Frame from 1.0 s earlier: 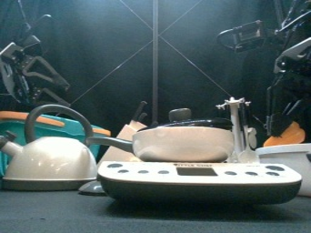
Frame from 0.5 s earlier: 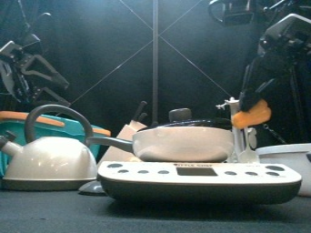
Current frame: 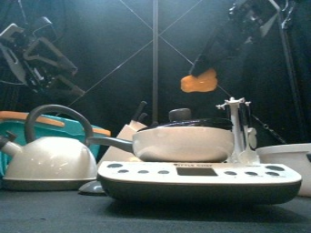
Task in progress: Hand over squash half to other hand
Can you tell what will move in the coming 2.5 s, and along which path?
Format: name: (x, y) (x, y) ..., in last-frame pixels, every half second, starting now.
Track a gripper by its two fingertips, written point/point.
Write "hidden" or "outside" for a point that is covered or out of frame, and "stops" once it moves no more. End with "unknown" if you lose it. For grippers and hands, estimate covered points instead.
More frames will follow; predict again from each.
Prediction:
orange squash half: (199, 81) (162, 71) stops
left gripper: (77, 70)/(84, 93) (115, 55)/(125, 72) (131, 63)/(134, 73) (148, 71)/(143, 74) (165, 79)/(152, 74) (164, 80)/(153, 76)
right gripper: (195, 77)/(190, 74) (158, 66)/(154, 63) (158, 66)/(153, 62) (157, 66)/(152, 62) (156, 66)/(152, 62) (154, 64)/(149, 61)

